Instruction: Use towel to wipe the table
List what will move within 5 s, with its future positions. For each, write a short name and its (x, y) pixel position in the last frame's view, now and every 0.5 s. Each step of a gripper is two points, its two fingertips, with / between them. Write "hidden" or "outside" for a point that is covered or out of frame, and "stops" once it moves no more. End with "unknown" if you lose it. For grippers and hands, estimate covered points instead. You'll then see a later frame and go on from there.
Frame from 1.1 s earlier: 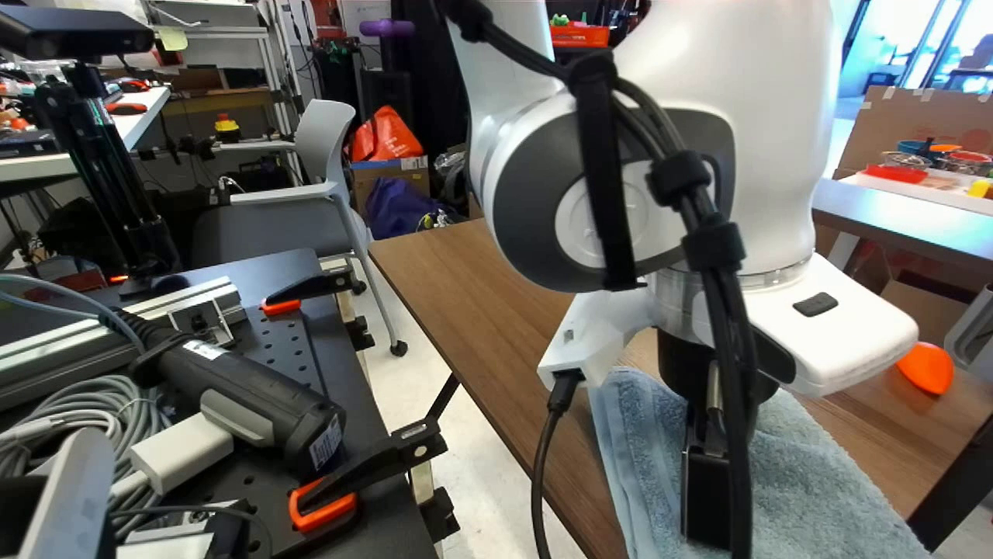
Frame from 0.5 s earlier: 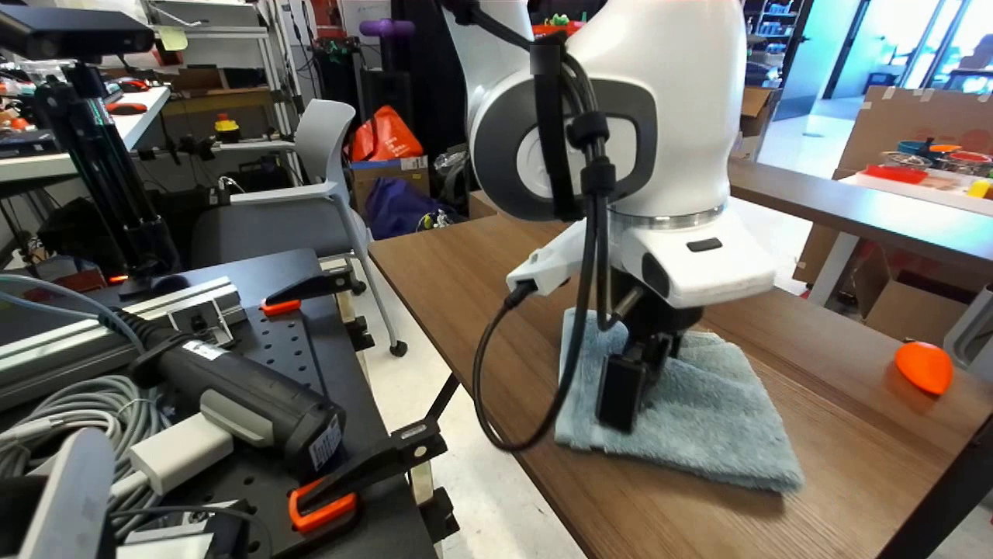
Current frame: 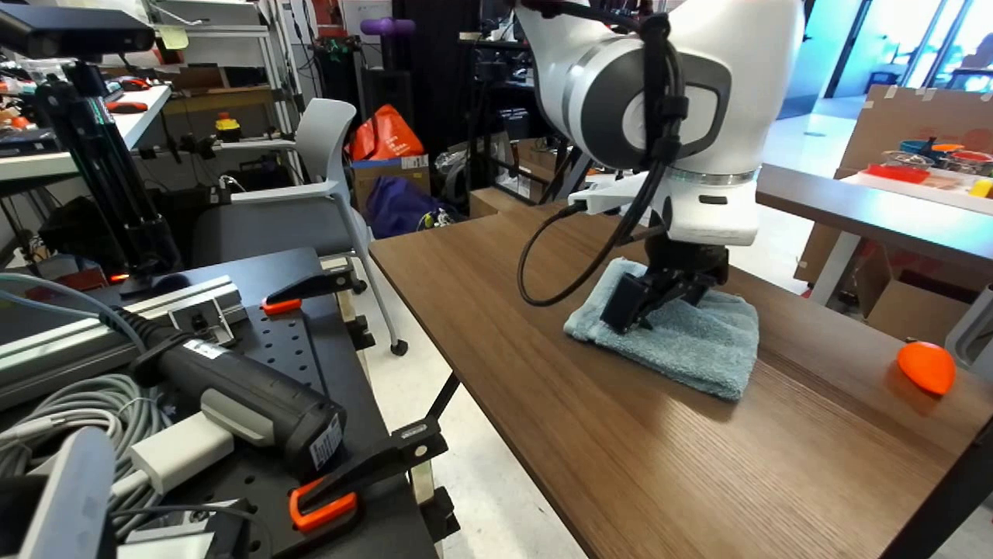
folded blue towel: (670, 326) (721, 367) (696, 380) (636, 378) (613, 370) (600, 361) (632, 352) (668, 342) (672, 321) (597, 287) (516, 284)
gripper: (631, 349)/(679, 323) (687, 393)/(747, 371) (671, 415)/(710, 371) (610, 417)/(630, 361) (576, 389)/(595, 333) (576, 389)/(597, 335) (569, 381)/(596, 335) (610, 370)/(647, 331) (665, 350)/(708, 315) (564, 297)/(593, 262) (489, 306)/(514, 268)

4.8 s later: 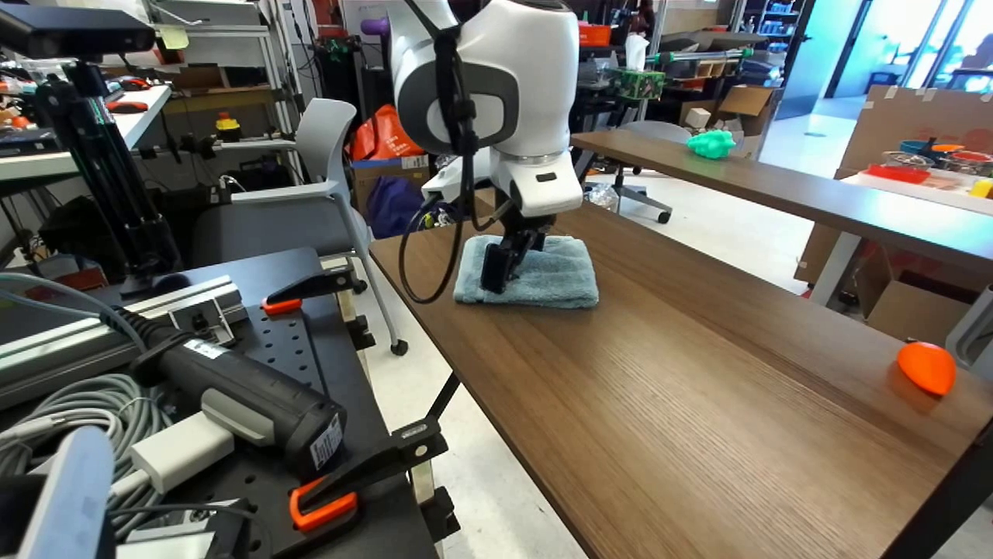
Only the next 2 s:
folded blue towel: (527, 272) (534, 304) (610, 340) (592, 335) (579, 321)
gripper: (508, 295)/(534, 259) (510, 321)/(536, 280) (625, 350)/(658, 298) (596, 377)/(629, 328) (583, 358)/(615, 314)

